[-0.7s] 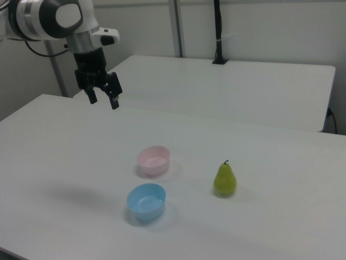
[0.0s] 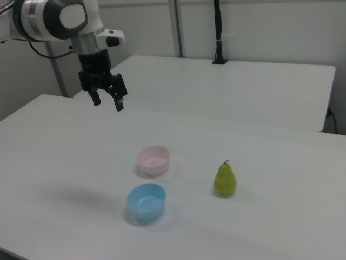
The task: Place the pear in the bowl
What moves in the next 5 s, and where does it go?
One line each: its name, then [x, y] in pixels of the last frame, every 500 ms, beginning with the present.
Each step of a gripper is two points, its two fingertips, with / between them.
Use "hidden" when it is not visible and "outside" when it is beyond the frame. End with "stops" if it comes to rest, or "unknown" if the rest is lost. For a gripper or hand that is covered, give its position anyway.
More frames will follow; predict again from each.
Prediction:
green pear: [225, 180] [225, 180] [225, 180] [225, 180] [225, 180] [222, 174] [216, 162] [203, 153] [175, 150] [151, 148] [149, 153]
gripper: [120, 110]/[99, 105] [147, 115]/[124, 111] [187, 134]/[163, 129] [221, 162]/[196, 156] [231, 179]/[205, 173] [237, 181]/[213, 177] [236, 178]/[218, 175] [209, 151]/[191, 148] [171, 150]/[157, 147] [160, 151]/[146, 148] [162, 155]/[146, 152]

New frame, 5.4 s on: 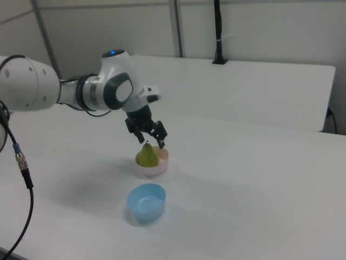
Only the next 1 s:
gripper: [162, 147]/[144, 143] [147, 125]/[128, 122] [115, 111]/[95, 108]

